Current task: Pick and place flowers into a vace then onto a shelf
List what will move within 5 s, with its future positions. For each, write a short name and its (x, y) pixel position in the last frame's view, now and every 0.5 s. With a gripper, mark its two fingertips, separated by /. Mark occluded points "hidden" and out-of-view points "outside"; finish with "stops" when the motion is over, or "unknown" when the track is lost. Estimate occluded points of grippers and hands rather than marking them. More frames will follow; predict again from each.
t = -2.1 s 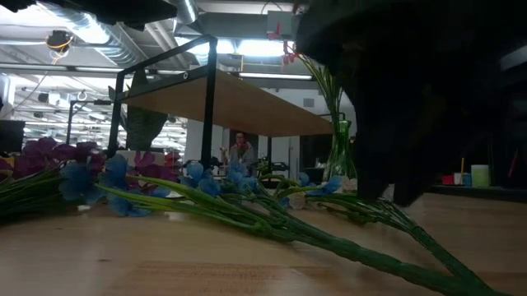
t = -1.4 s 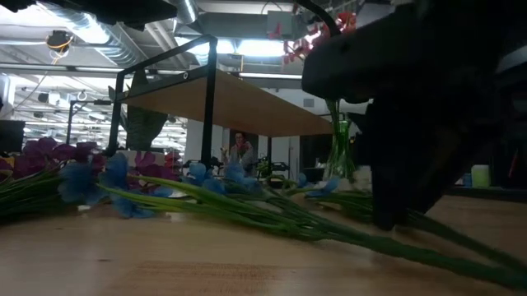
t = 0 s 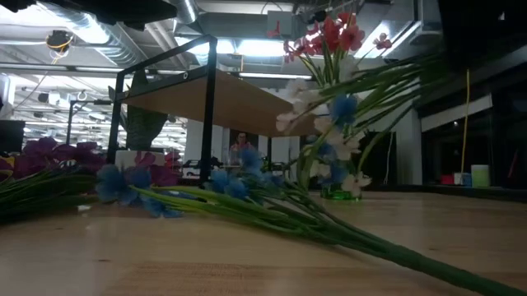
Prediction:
white flower bunch: (383, 103) (376, 88) (354, 38) (315, 5) (320, 2) (352, 1) (383, 0) (405, 0) (428, 0) (419, 0) (389, 4)
blue flower bunch: (284, 214) (288, 213) (303, 211) (301, 215) stops
robot's right gripper: (446, 69)/(446, 69) (441, 54)/(441, 54) outside outside outside outside outside outside outside outside (388, 1)/(388, 1)

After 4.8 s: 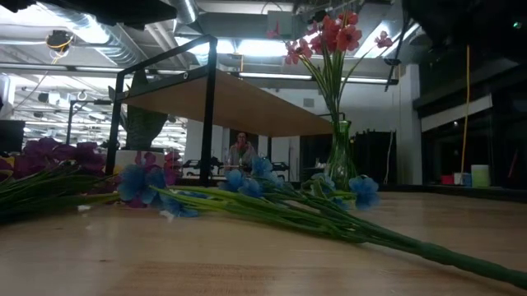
white flower bunch: (403, 2) (368, 7) (346, 21) (336, 35) (333, 45) (331, 58) (331, 64) (331, 70) (330, 74) stops
red flower bunch: (335, 89) (335, 89) (333, 90) (329, 92) (332, 93) (330, 94) (327, 96) (324, 98) stops
robot's right gripper: outside (366, 5)/(366, 5) (339, 35)/(339, 35) (332, 54)/(332, 54) (334, 63)/(334, 63) (330, 74)/(330, 74) (326, 84)/(326, 84) (325, 83)/(326, 86) (317, 87)/(318, 90) (315, 85)/(318, 89) (331, 85)/(333, 88)

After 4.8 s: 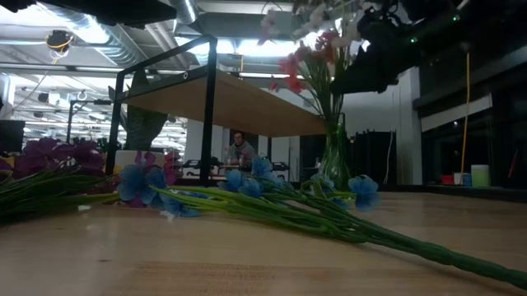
robot's left gripper: (174, 13)/(173, 13) (174, 13)/(173, 13) (173, 14)/(173, 13) (174, 13)/(173, 13) (174, 13)/(173, 13) (174, 13)/(173, 13) (166, 13)/(166, 13) (135, 4)/(135, 4) outside stops
robot's right gripper: (325, 84)/(328, 88) (337, 98)/(338, 101) (352, 103)/(353, 106) (376, 69)/(376, 71) (401, 71)/(401, 72) (432, 23)/(431, 23) (447, 2)/(447, 3) outside (351, 27)/(360, 43) (282, 107)/(321, 124) (300, 196)/(339, 190)

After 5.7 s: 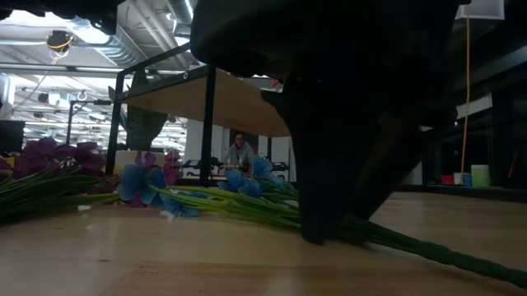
blue flower bunch: (301, 215) (302, 207) (341, 172) (338, 45) (345, 3) (375, 2) (402, 0) (417, 0) (436, 2) hidden hidden
robot's right gripper: (290, 237)/(327, 226) (320, 232)/(323, 231) (435, 174)/(436, 174) (462, 26)/(463, 26) outside outside (446, 5)/(446, 6) outside outside/(489, 0) outside outside

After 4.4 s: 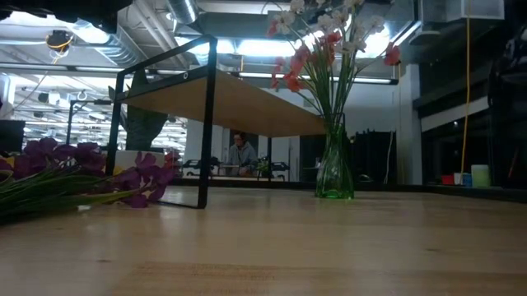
white flower bunch: (331, 81) (331, 81) (331, 81) (331, 81) (331, 81) (331, 81) (331, 81) (330, 81) (323, 81) (318, 81) (316, 82)
blue flower bunch: hidden hidden (469, 0) (465, 0) (434, 0) (400, 1) (373, 4) (362, 8) (338, 21) (337, 21) (330, 35)
red flower bunch: (329, 100) (329, 100) (329, 100) (329, 100) (329, 100) (329, 100) (329, 100) (329, 100) (324, 102) (320, 102) (316, 102)
robot's right gripper: outside outside outside outside outside outside (365, 3)/(365, 3) (359, 4)/(358, 4) (332, 32)/(332, 32) (331, 30)/(331, 30) (324, 43)/(324, 43)

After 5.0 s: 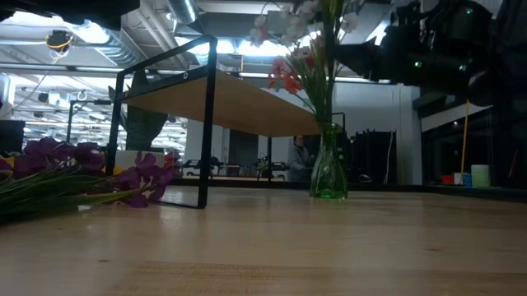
white flower bunch: (316, 82) (317, 85) (326, 87) (336, 88) (347, 89) stops
blue flower bunch: (330, 35) (327, 45) (330, 56) (336, 67) (341, 76) (341, 88) stops
red flower bunch: (316, 102) (317, 102) (325, 102) (335, 101) (345, 101) (350, 101) stops
green glass vase: (329, 161) (329, 161) (337, 161) (345, 161) (353, 161) stops
robot's right gripper: (324, 43)/(324, 43) (320, 56)/(320, 56) (319, 66)/(319, 66) (327, 87)/(327, 87) (340, 93)/(340, 93) (339, 103)/(339, 104) (339, 98)/(340, 99) (341, 95)/(341, 96) (345, 94)/(346, 95) (351, 92)/(351, 93) (359, 101)/(359, 102)

